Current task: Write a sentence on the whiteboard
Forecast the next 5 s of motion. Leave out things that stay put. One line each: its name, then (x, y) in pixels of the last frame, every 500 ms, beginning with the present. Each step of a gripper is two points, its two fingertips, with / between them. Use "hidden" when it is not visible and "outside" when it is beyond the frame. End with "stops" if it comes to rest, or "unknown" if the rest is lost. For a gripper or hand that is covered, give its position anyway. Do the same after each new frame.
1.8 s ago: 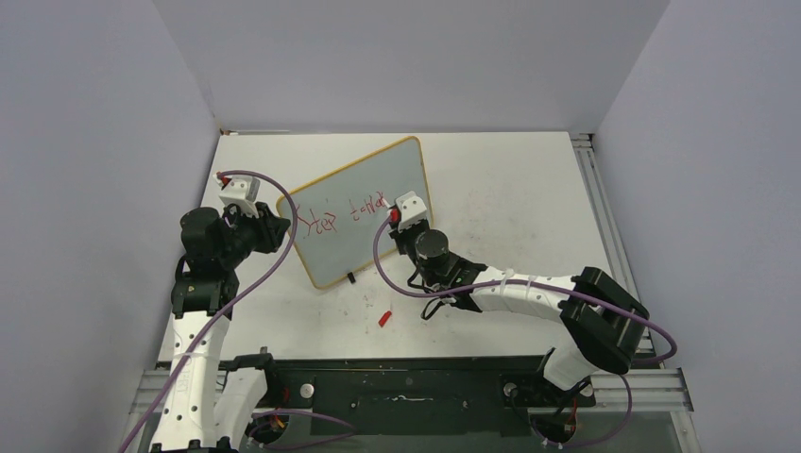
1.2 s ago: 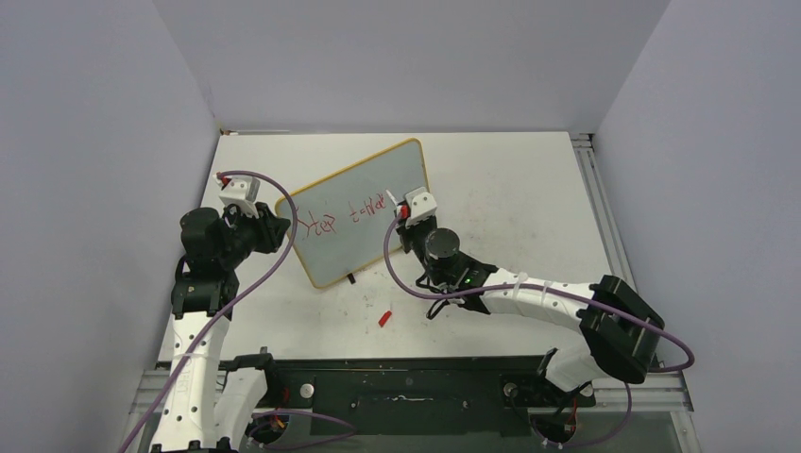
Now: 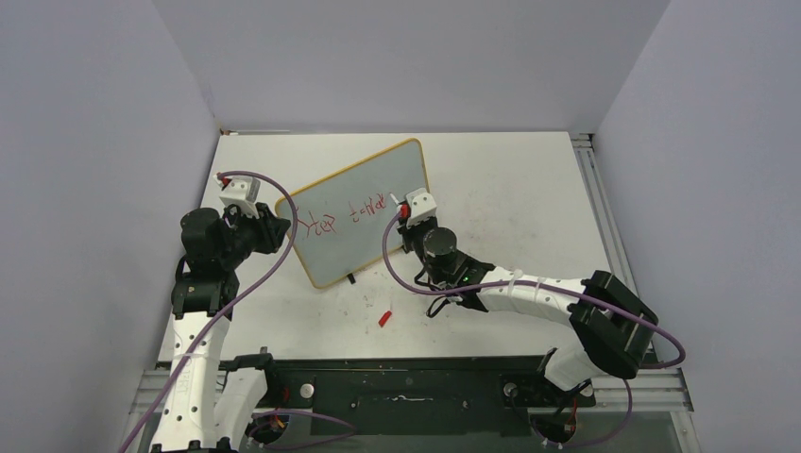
white marker with red tip: (402, 209) (399, 210) (402, 218) (402, 214) (399, 206) (399, 205) (401, 212) (403, 216) (403, 219) (399, 228) (371, 258)
robot's right gripper: (401, 212)/(406, 210) (399, 215)/(403, 212) (402, 223)/(407, 220) (401, 217)/(406, 214) (398, 206)/(403, 204) (398, 205)/(402, 202) (401, 217)/(406, 214) (405, 220)/(410, 217) (406, 219)/(411, 217) (410, 215)/(415, 213) (370, 266)/(373, 262)

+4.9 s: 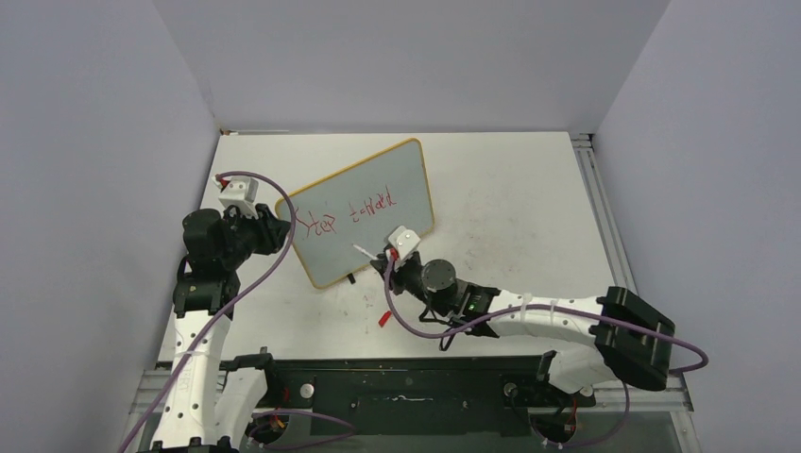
white marker with red tip: (373, 257) (358, 269) (357, 264) stops
robot's right gripper: (373, 259)/(377, 255) (357, 270)/(360, 266) (355, 266)/(359, 262) (353, 262)/(357, 259) (351, 260)/(355, 256) (350, 265)/(354, 261) (353, 261)/(357, 258) (353, 261)/(357, 257) (353, 260)/(356, 257) (351, 258)/(355, 254) (357, 264)/(360, 260)

